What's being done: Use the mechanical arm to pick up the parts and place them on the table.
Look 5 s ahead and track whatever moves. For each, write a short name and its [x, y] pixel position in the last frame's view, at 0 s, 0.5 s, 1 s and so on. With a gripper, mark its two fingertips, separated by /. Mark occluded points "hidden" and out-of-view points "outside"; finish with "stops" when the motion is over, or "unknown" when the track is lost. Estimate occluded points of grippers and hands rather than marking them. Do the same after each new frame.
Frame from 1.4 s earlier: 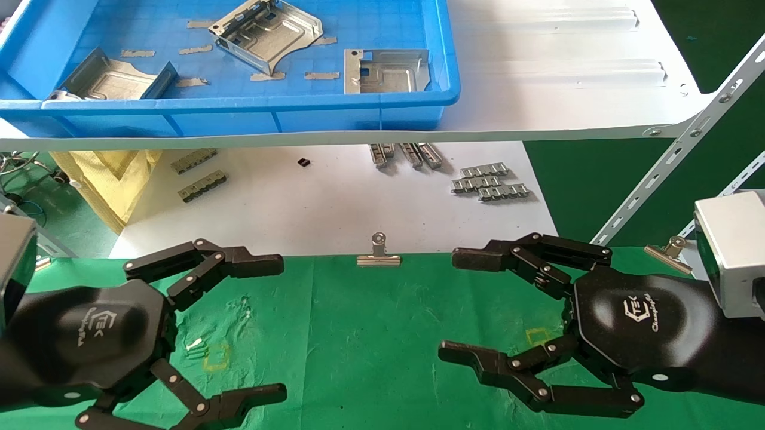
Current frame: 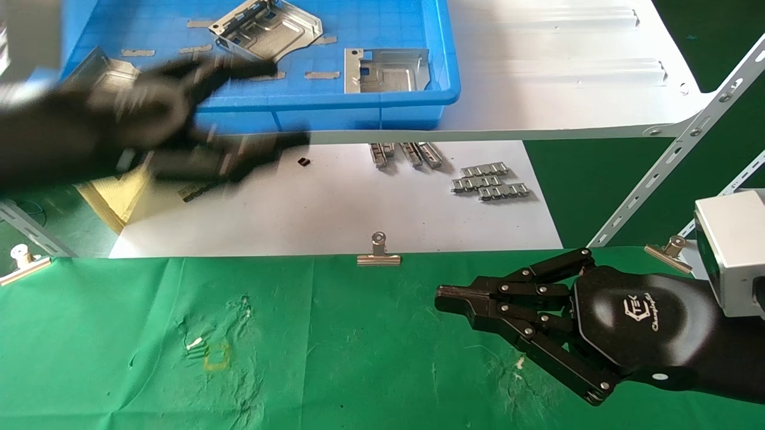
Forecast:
silver stamped metal bracket: [267, 33] [267, 33] [267, 33] [268, 35] [271, 33] [313, 55] [315, 122] [271, 228] [245, 289] [219, 350] [208, 368]
left gripper: [275, 68]/[308, 140] [288, 0]/[294, 7] [274, 0]/[276, 13] [265, 4]/[268, 14] [258, 13]/[259, 21] [307, 20]/[309, 29] [323, 80]/[326, 88] [294, 187]/[294, 196] [268, 247]/[267, 259] [243, 306]/[240, 321] [230, 323]/[234, 340]
right gripper: [438, 291]/[435, 303] [438, 291]/[435, 303] [438, 291]/[435, 303] [438, 291]/[435, 303] [438, 291]/[435, 303] [438, 284]/[433, 312] [443, 271]/[434, 330] [453, 258]/[439, 350] [457, 254]/[443, 357] [462, 251]/[447, 363] [464, 250]/[448, 365]

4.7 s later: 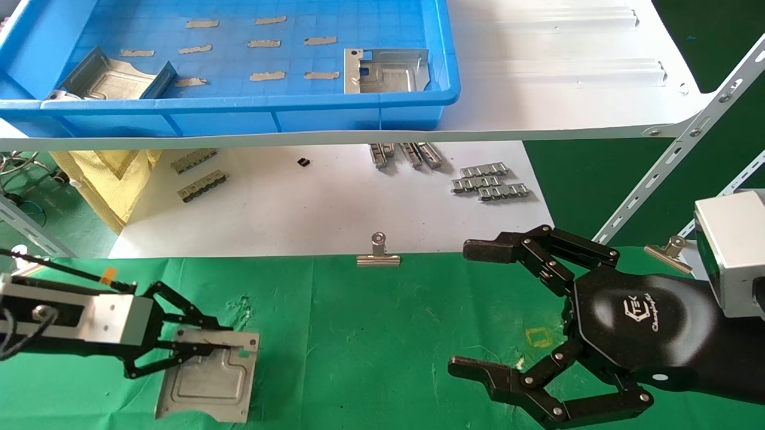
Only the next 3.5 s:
silver stamped metal bracket: [209, 375] [207, 363] [214, 349] stops
left gripper: [233, 330]/[229, 346] [227, 319]/[237, 336] [233, 306]/[232, 333] [246, 237]/[256, 290] [254, 234]/[264, 300] [262, 233]/[272, 311] [273, 240]/[282, 328] [280, 246]/[286, 348]

